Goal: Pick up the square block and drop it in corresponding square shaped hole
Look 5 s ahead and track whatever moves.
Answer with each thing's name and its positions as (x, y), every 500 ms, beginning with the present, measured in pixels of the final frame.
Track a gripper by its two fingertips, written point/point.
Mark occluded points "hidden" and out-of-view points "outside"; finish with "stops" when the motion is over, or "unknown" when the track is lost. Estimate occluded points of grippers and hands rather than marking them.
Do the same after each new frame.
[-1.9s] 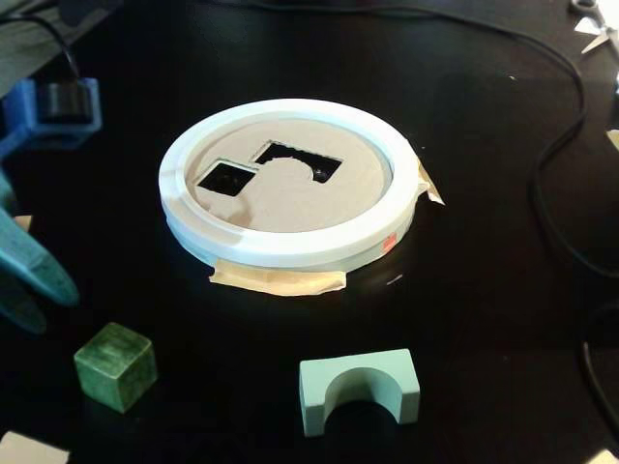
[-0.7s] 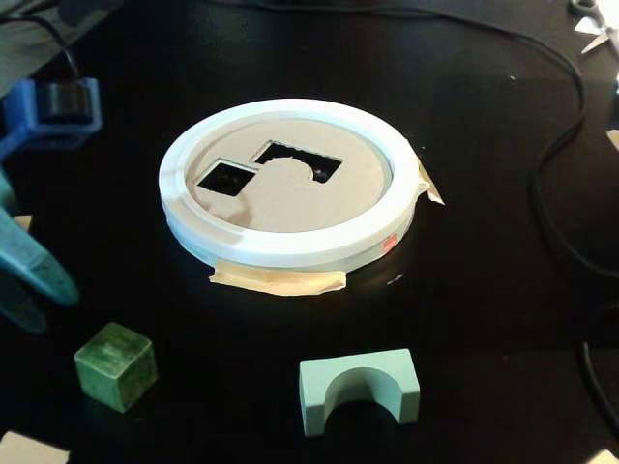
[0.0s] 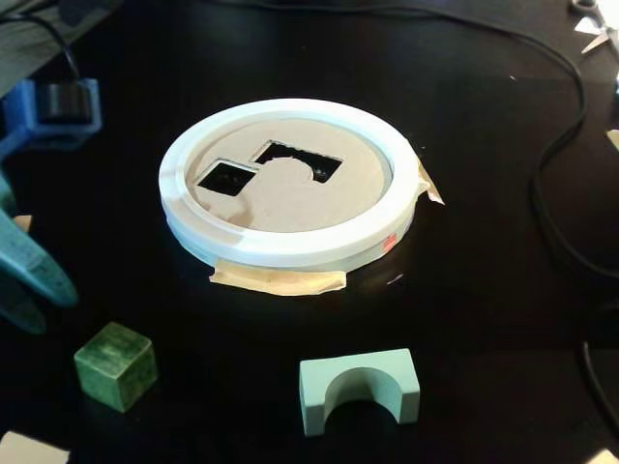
green cube: (116, 366) (116, 366) (116, 366) (116, 366) (116, 366) (111, 363) (86, 349) (88, 342) (90, 334) (139, 236) (188, 138)
gripper: (64, 345)/(102, 331) (77, 314)/(114, 285) (45, 244)/(105, 224) (44, 276)/(129, 307) (63, 325)/(149, 374) (71, 340)/(154, 388) (71, 344)/(105, 363) (71, 344)/(103, 362) (81, 333)/(110, 347) (119, 204)/(148, 206) (185, 136)/(213, 135)

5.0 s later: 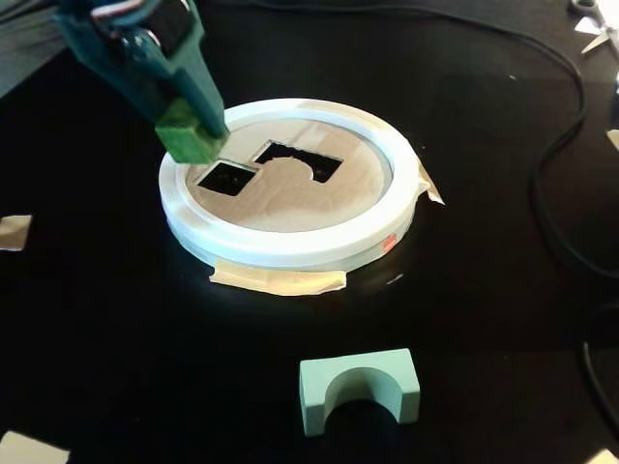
green cube: (192, 131) (215, 156) (222, 168) (224, 171) (224, 171) (229, 169) (228, 174) stops
gripper: (188, 137)/(216, 136) (209, 157)/(236, 156) (208, 155)/(282, 152) (186, 133)/(271, 128) (216, 152)/(303, 147) (219, 189)/(305, 189) (218, 184)/(305, 183) (168, 134)/(261, 134) (86, 197)/(168, 175) (89, 296)/(155, 264) (79, 323)/(149, 302)

